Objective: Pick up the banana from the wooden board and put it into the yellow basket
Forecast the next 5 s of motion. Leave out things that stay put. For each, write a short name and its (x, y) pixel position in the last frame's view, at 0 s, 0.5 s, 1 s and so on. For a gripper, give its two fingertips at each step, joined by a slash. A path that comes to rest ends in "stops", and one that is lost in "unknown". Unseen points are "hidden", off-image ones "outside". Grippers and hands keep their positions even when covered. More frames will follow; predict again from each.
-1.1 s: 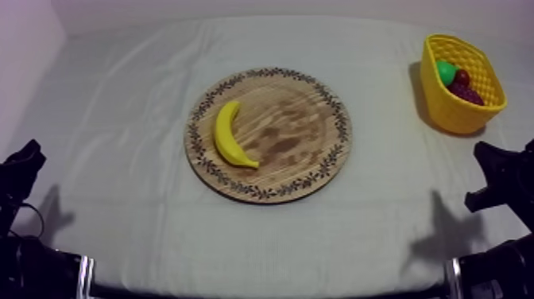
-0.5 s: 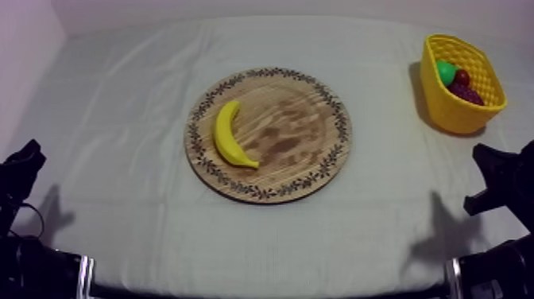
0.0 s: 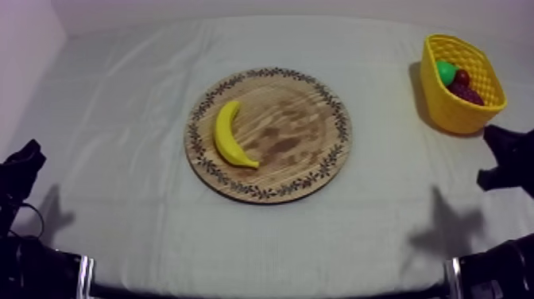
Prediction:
yellow banana: (229, 138) (229, 138) (229, 138) (229, 138) (229, 138) (229, 138) (229, 138) (229, 138) (230, 138) (236, 134) (270, 102)
robot's right gripper: (495, 140)/(495, 140) (515, 67)/(515, 67) outside (351, 21)/(351, 21) (278, 70)/(311, 54) (230, 105)/(279, 82) (223, 133)/(266, 111) (225, 135)/(263, 118) (216, 132)/(247, 117) (227, 133)/(247, 122) (253, 98)/(274, 89)

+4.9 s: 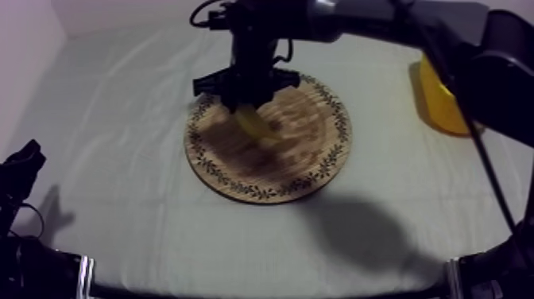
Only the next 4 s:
yellow banana: (250, 114) (348, 56) (431, 36) (460, 61) (455, 86) (451, 90) stops
robot's right gripper: (242, 108)/(263, 98) (330, 49)/(352, 44) (430, 25)/(450, 27) (465, 44)/(489, 50) (482, 37)/(509, 44) (500, 43)/(510, 45) (507, 95)/(507, 95) (487, 152)/(487, 152) (479, 162)/(479, 162)

